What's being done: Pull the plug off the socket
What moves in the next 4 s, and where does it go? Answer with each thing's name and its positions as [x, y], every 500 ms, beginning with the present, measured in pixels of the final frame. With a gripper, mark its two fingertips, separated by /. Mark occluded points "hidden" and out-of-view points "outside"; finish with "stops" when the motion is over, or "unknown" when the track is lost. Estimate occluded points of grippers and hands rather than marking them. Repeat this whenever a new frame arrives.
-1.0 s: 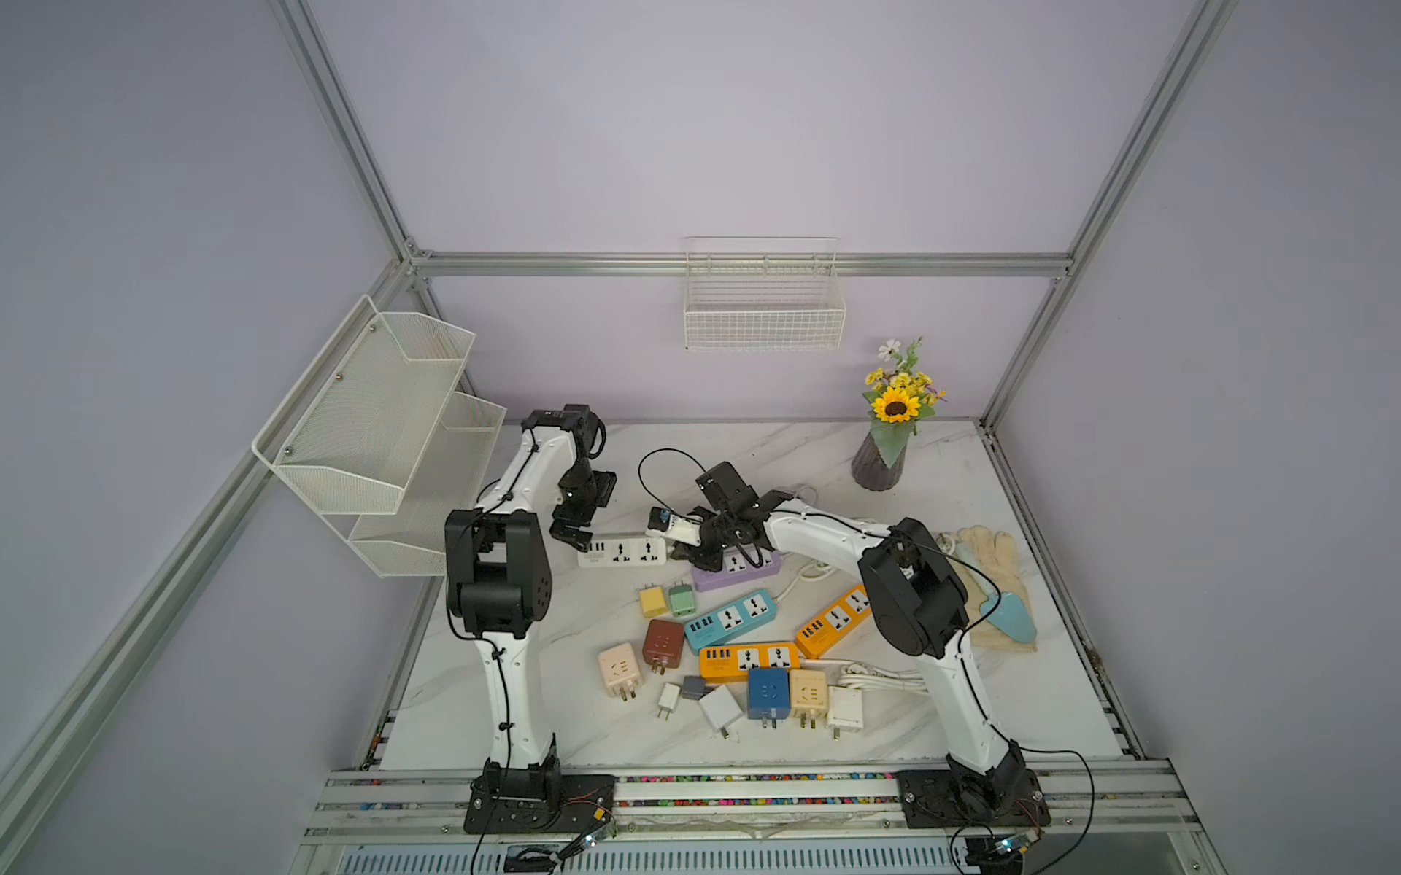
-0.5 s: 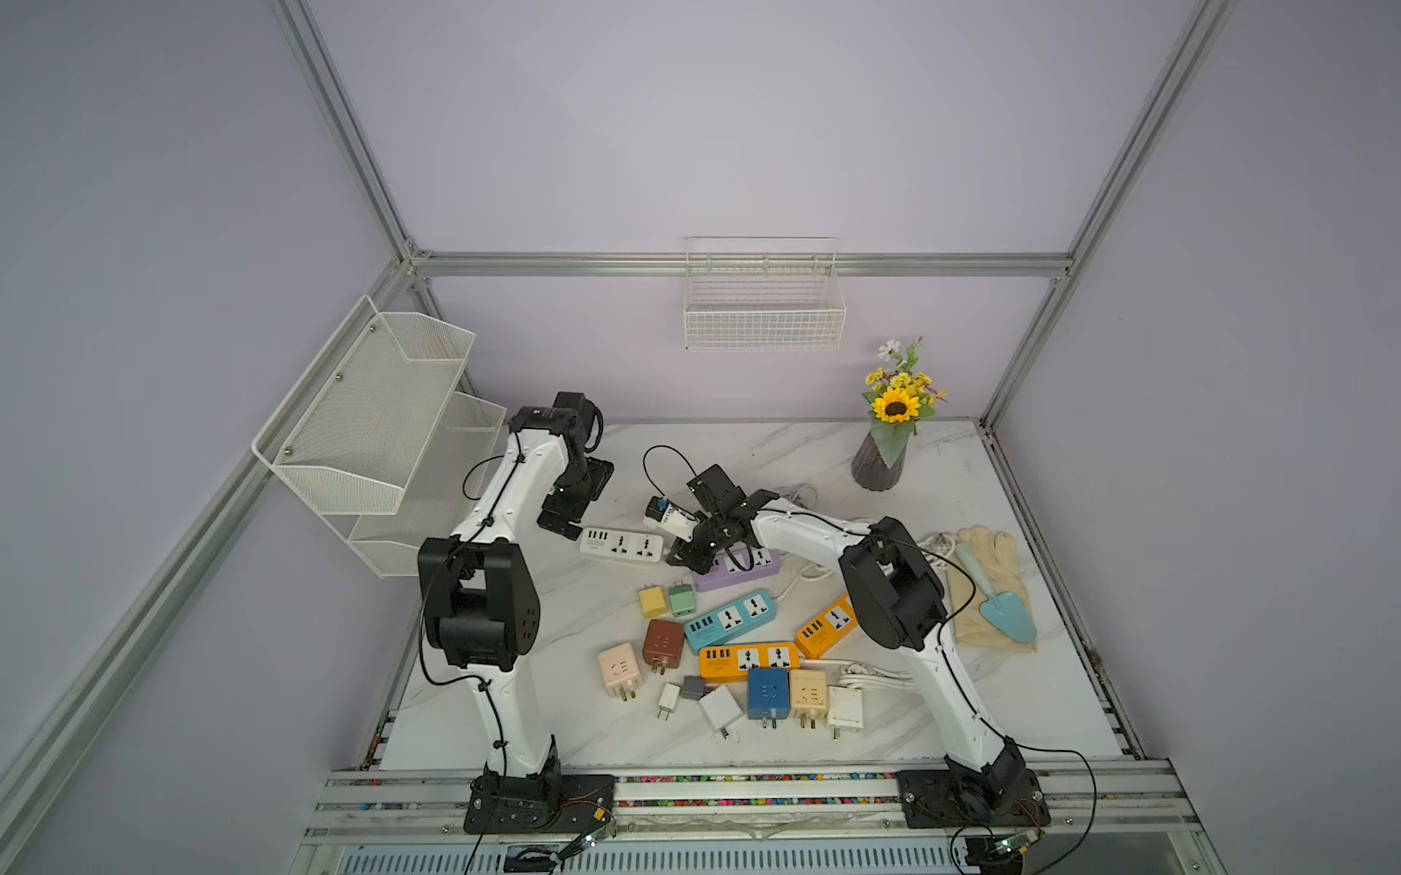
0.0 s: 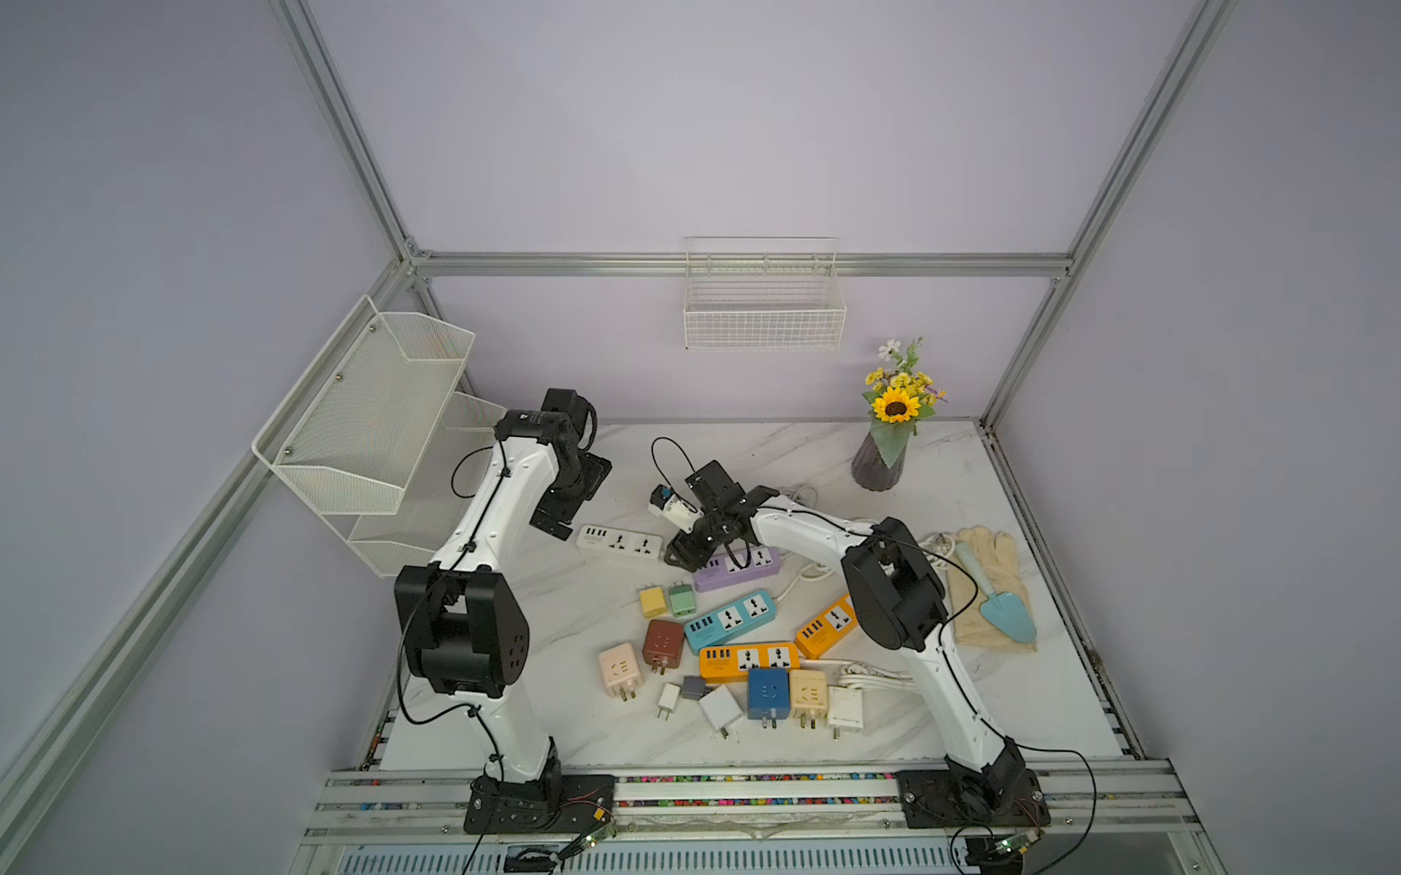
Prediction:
robot's left gripper: [566, 532]/[595, 485] [561, 538]/[610, 501] [539, 556]/[596, 529] [496, 575]/[558, 559] [504, 559]/[561, 547] [520, 546]/[575, 536] stops
robot's right gripper: [666, 561]/[681, 540] [730, 508]/[764, 487] [883, 487]/[940, 500] [923, 532]/[981, 551] [918, 542]/[975, 555] [915, 524]/[969, 531] [910, 525]/[964, 531] [923, 513]/[975, 525] [923, 514]/[975, 525]

